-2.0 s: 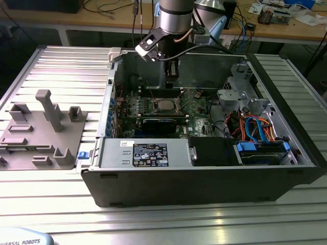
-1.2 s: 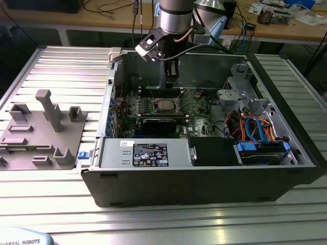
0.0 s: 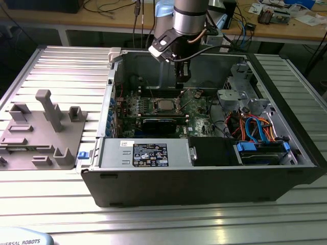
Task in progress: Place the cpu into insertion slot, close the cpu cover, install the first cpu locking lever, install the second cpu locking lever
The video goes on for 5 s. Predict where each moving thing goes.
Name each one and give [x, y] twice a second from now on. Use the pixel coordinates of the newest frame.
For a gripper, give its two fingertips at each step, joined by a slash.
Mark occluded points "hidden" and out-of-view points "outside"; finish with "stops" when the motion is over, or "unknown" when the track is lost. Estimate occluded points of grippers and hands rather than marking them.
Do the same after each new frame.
gripper: [179, 87]/[179, 87] [183, 89]/[183, 89] [190, 89]/[190, 89] [196, 89]/[196, 89] [200, 91]/[200, 91] [200, 93]/[200, 93] [199, 95]/[199, 95] [198, 95]/[198, 95] stops

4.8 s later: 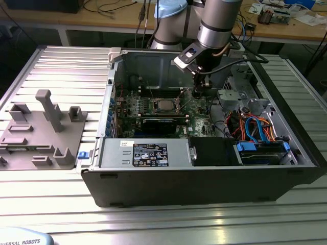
metal CPU socket cover: [185, 99] [184, 99] [182, 99] [180, 99] [179, 99] [173, 101] [167, 104] stops
gripper: [196, 95]/[196, 95] [195, 95]/[195, 95] [193, 95]/[193, 95] [190, 95]/[190, 95] [187, 95]/[187, 95] [185, 95]/[185, 95] [183, 95]/[183, 95] [182, 95]/[182, 95] [179, 96]/[179, 96] [176, 97]/[176, 97] [174, 98]/[174, 98]

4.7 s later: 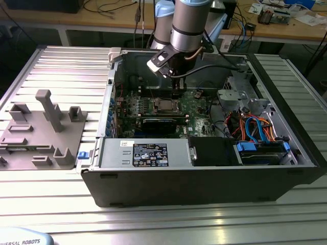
gripper: [175, 97]/[175, 97] [173, 98]/[173, 98] [171, 98]/[171, 98] [168, 98]/[168, 98] [166, 99]/[166, 99] [164, 100]/[164, 100] [163, 103]/[163, 103] [162, 104]/[161, 104] stops

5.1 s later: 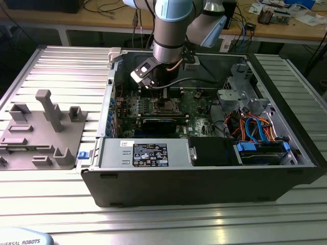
gripper: [161, 106]/[161, 105] [163, 103]/[163, 103] [168, 103]/[167, 103] [170, 101]/[170, 101] [170, 98]/[170, 98] [171, 95]/[171, 95] stops

